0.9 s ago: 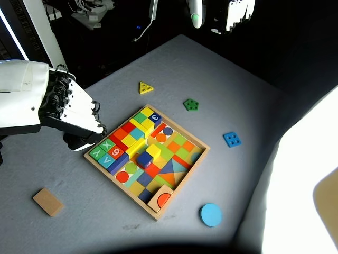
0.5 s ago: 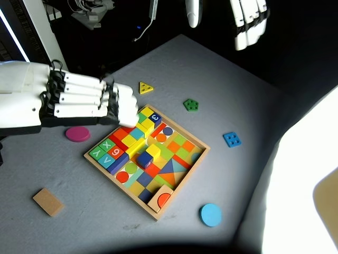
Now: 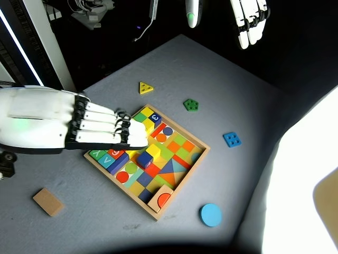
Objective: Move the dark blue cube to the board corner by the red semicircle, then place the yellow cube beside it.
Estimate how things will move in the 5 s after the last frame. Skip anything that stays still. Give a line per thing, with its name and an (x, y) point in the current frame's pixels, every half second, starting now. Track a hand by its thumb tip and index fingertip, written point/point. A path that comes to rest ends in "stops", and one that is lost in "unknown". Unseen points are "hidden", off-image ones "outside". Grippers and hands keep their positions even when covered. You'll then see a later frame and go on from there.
dark blue cube: (145, 160) hidden hidden hidden hidden hidden hidden hidden hidden hidden (146, 196)
left white robot hand: (110, 127)/(136, 123) (120, 135)/(143, 134) (131, 142)/(149, 145) (137, 151)/(151, 155) (138, 155)/(151, 159) (138, 159)/(150, 164) (137, 170)/(149, 176) (136, 182)/(149, 190) (137, 188)/(151, 196) (139, 182)/(156, 190) (144, 159)/(163, 167)

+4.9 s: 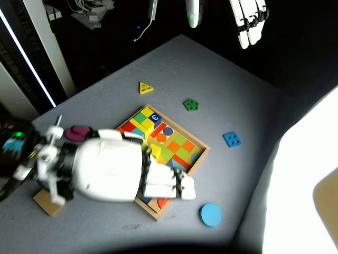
yellow cube: (153, 152) hidden (153, 152) hidden hidden hidden hidden hidden hidden hidden (155, 187)
left white robot hand: (144, 162)/(163, 171) (145, 143)/(163, 149) (146, 138)/(163, 142) (147, 143)/(161, 147) (148, 147)/(160, 152) (147, 158)/(159, 163) (148, 171)/(160, 177) (148, 179)/(160, 186) (147, 181)/(161, 188) (153, 177)/(172, 185) (133, 147)/(154, 157)
right white robot hand: (193, 26)/(245, 48) (194, 26)/(245, 47) (193, 26)/(245, 48) (193, 26)/(245, 48) (192, 26)/(243, 48) (191, 26)/(243, 48) (191, 26)/(243, 48) (183, 25)/(234, 50) (176, 20)/(228, 48) (171, 17)/(223, 48) (172, 16)/(226, 46)

